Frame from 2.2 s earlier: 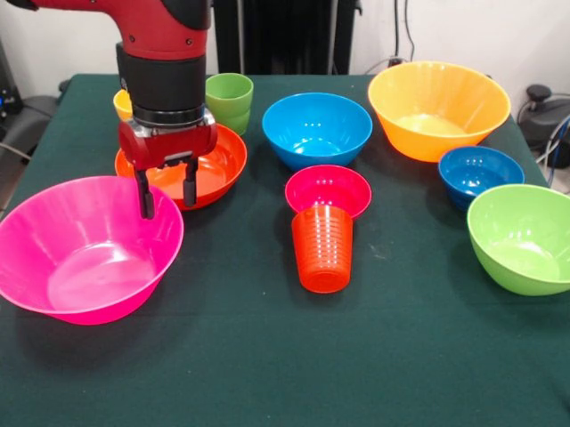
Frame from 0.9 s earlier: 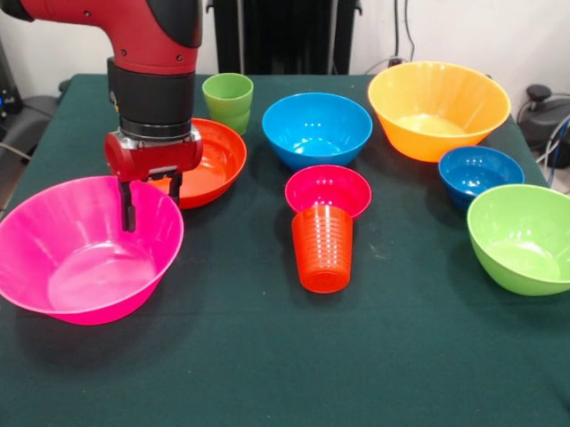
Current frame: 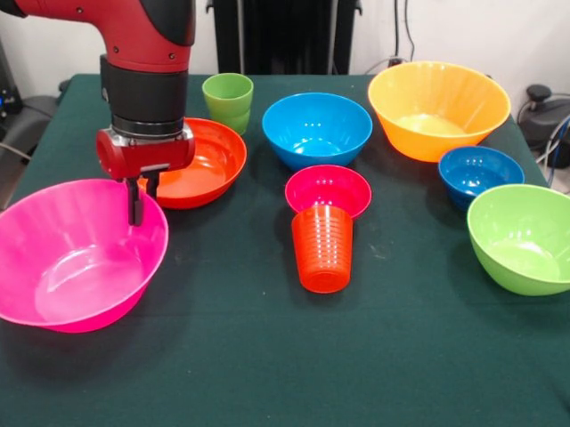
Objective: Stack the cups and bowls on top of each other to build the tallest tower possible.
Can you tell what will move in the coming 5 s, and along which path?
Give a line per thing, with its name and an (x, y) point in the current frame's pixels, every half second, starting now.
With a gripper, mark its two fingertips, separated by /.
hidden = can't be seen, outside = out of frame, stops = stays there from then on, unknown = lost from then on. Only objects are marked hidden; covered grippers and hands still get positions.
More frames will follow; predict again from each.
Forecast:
large pink bowl: (72, 255) (59, 254) (51, 244) (53, 247) (55, 245) (78, 235) (118, 206) (154, 155) (129, 103) (113, 69) (127, 64)
robot gripper: (135, 225)/(150, 212) (127, 220)/(142, 210) (126, 217)/(143, 217) (132, 215)/(150, 217) (138, 209)/(157, 211) (161, 198)/(178, 194) (199, 173)/(212, 162) (226, 133)/(239, 121) (209, 91)/(224, 84) (193, 64)/(209, 61) (201, 60)/(216, 57)

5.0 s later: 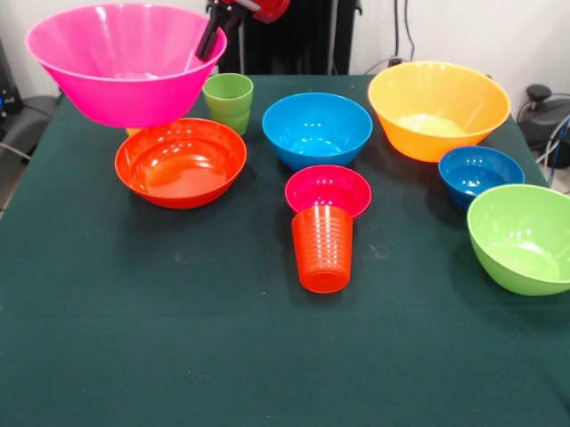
large pink bowl: (127, 64) (139, 67) (167, 76) (195, 82) (221, 90) (258, 83) (283, 74) (265, 70) (251, 74) (257, 83) (281, 88)
robot gripper: (201, 60)/(216, 57) (210, 61)/(225, 59) (235, 66)/(251, 64) (261, 71)/(277, 69) (285, 76)/(300, 73) (316, 70)/(330, 65) (337, 61)/(350, 56) (324, 61)/(339, 59) (313, 64)/(329, 62) (318, 72)/(334, 70) (341, 76)/(356, 73)

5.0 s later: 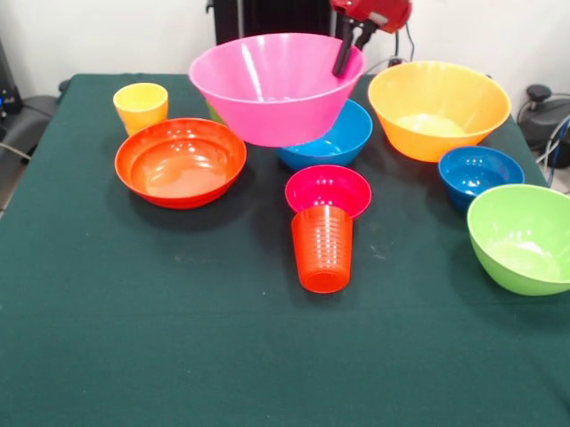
large pink bowl: (277, 88) (310, 90) (306, 92) (305, 101) (301, 109) (296, 112) (313, 117) (331, 125) (333, 128) (335, 132) (333, 135)
robot gripper: (338, 76)/(353, 73) (368, 76)/(383, 73) (365, 79)/(380, 76) (364, 86)/(379, 84) (360, 94)/(375, 91) (355, 98)/(370, 94) (371, 103)/(387, 99) (387, 109)/(401, 104) (387, 113)/(401, 107) (387, 118)/(401, 111) (385, 122)/(399, 115)

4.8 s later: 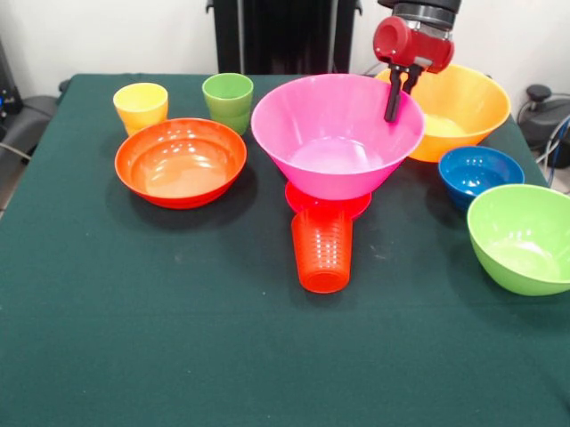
large pink bowl: (338, 134) (328, 135) (317, 135) (319, 137) (326, 141) stops
robot gripper: (389, 121)/(403, 114) (381, 123)/(395, 116) (372, 124)/(386, 117) (375, 124)/(389, 117) (384, 127)/(398, 120) (382, 128)/(397, 122) (372, 129)/(395, 125) (365, 128)/(400, 127) (368, 126)/(403, 126) (373, 113)/(407, 118) (372, 93)/(407, 100)

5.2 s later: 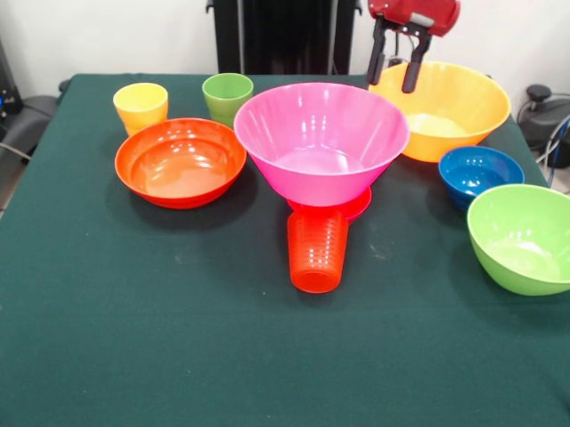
robot gripper: (371, 84)/(407, 92) (374, 75)/(410, 82) (374, 68)/(410, 74) (372, 64)/(409, 69) (371, 60)/(408, 65) (351, 52)/(389, 57) (311, 41)/(351, 47) (265, 28)/(304, 35) (240, 35)/(276, 40) (247, 56)/(279, 59) (245, 59)/(276, 60)

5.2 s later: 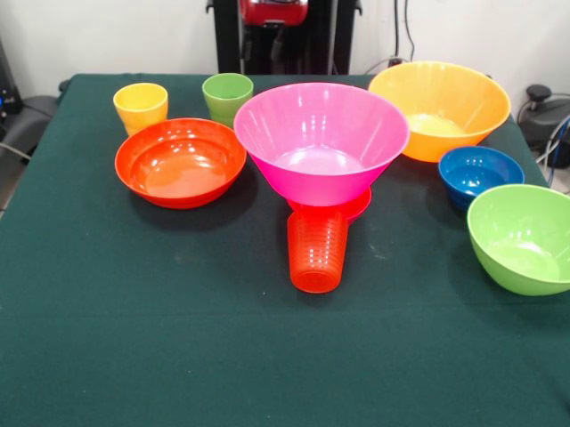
robot gripper: (245, 60)/(274, 61) (236, 61)/(267, 59) (236, 66)/(267, 66) (238, 75)/(268, 77) (236, 81)/(266, 84) (233, 85)/(264, 89) (227, 82)/(259, 85) (227, 77)/(259, 80) (226, 68)/(260, 70) (221, 55)/(255, 58) (216, 44)/(249, 50)

